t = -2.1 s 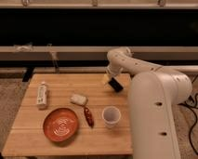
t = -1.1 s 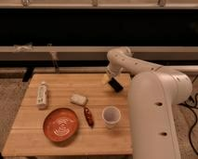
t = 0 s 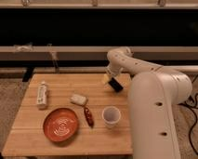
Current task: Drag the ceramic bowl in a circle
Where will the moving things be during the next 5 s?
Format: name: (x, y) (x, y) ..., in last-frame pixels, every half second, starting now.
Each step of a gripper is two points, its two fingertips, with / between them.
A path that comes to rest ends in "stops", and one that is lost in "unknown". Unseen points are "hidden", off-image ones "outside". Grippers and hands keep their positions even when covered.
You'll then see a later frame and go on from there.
red ceramic bowl: (61, 125) (61, 125) (61, 125) (61, 125) (61, 125) (61, 125) (61, 125) (61, 125) (59, 127) (58, 127) (56, 118)
robot's right gripper: (103, 85)/(116, 76) (103, 85)/(116, 76) (100, 88)/(113, 78) (91, 99)/(103, 85) (74, 109)/(85, 91) (67, 114)/(77, 96) (67, 115)/(80, 99) (67, 121)/(79, 106) (70, 118)/(74, 113) (66, 115)/(70, 110) (60, 105)/(64, 100)

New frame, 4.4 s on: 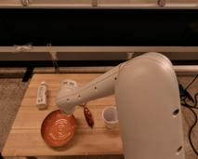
red ceramic bowl: (58, 128) (55, 121) (57, 107) (68, 105) (79, 107) (76, 121) (66, 130) (57, 125) (52, 116) (57, 111) (62, 111)
dark red sausage-shaped item: (89, 117) (89, 117) (89, 117) (89, 117) (93, 120) (97, 123) stops
robot's right gripper: (68, 116)/(71, 111) (62, 108)/(65, 103) (62, 95)/(65, 90) (73, 89)/(76, 84) (87, 96)/(91, 92) (84, 107)/(88, 102) (71, 116)/(74, 110) (59, 112)/(62, 106) (54, 104)/(57, 98) (62, 100)/(70, 86) (73, 105)/(83, 88)

